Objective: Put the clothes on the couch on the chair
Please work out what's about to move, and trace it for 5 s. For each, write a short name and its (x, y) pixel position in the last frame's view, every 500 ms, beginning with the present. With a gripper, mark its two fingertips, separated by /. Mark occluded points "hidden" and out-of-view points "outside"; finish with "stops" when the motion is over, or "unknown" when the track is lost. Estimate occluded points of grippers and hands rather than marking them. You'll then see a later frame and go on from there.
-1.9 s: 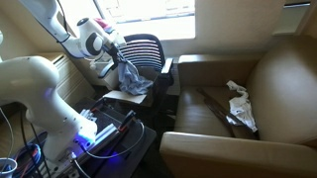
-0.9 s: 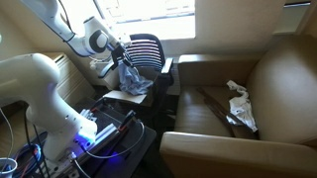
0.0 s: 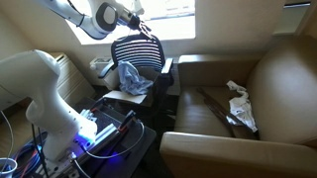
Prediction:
gripper: (151, 30)/(154, 39) (184, 12)/(183, 26) (199, 26)/(194, 40) (203, 39)/(198, 51) (218, 69)/(211, 77) (215, 71)/(210, 79) (221, 93)/(216, 99) (223, 97)/(215, 102) (220, 102)/(210, 107) (215, 104)/(204, 108) (217, 105)/(209, 111)

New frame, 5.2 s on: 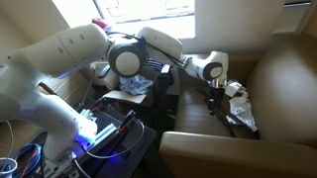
gripper: (219, 109)/(213, 115) (216, 115)/(211, 120) (215, 108)/(208, 114) (226, 94)/(219, 103) (232, 93)/(223, 103) (246, 92)/(236, 103) (253, 95)/(241, 106) (238, 115)/(225, 121) (213, 111)/(203, 114) (201, 89)/(195, 94) (192, 84)/(188, 88)

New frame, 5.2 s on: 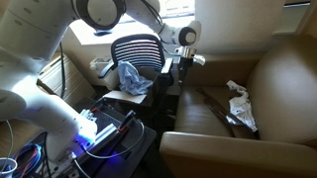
gripper: (182, 82)/(181, 86) (171, 84)/(171, 88) (168, 62)/(168, 69) (146, 59)/(147, 66) (144, 64)/(144, 69) (114, 63)/(116, 70) (107, 65)/(111, 72) (112, 75)/(121, 80) (113, 77)/(123, 81) (105, 62)/(115, 66) (106, 58)/(116, 61)

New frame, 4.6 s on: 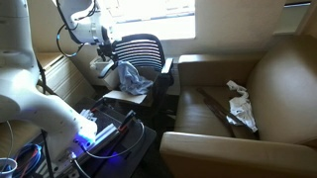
light blue shirt: (133, 80) (133, 80) (133, 80) (133, 80) (133, 80) (134, 80) (133, 78) (131, 71) (125, 62) (114, 56) (109, 42)
gripper: (105, 61)/(115, 64) (106, 56)/(116, 60) (109, 50)/(117, 54) (117, 55)/(122, 60) (119, 70)/(122, 77) (117, 68)/(121, 73) (123, 69)/(124, 70) (122, 60)/(122, 60) (101, 27)/(101, 27) (90, 20)/(91, 20) outside

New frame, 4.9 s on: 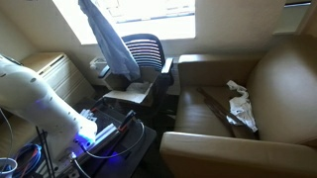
light blue shirt: (111, 44) (99, 31) (99, 18) (104, 11) (109, 6) (124, 6) (140, 7) (138, 10) (134, 13) (133, 14) (131, 17)

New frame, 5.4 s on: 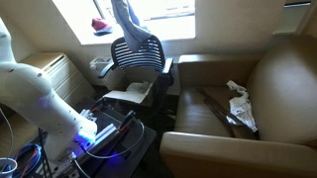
light blue shirt: (129, 19) (125, 16) (107, 13) (103, 13) (129, 15) (143, 16) (143, 16) (140, 17) (140, 19) (148, 20) (150, 20)

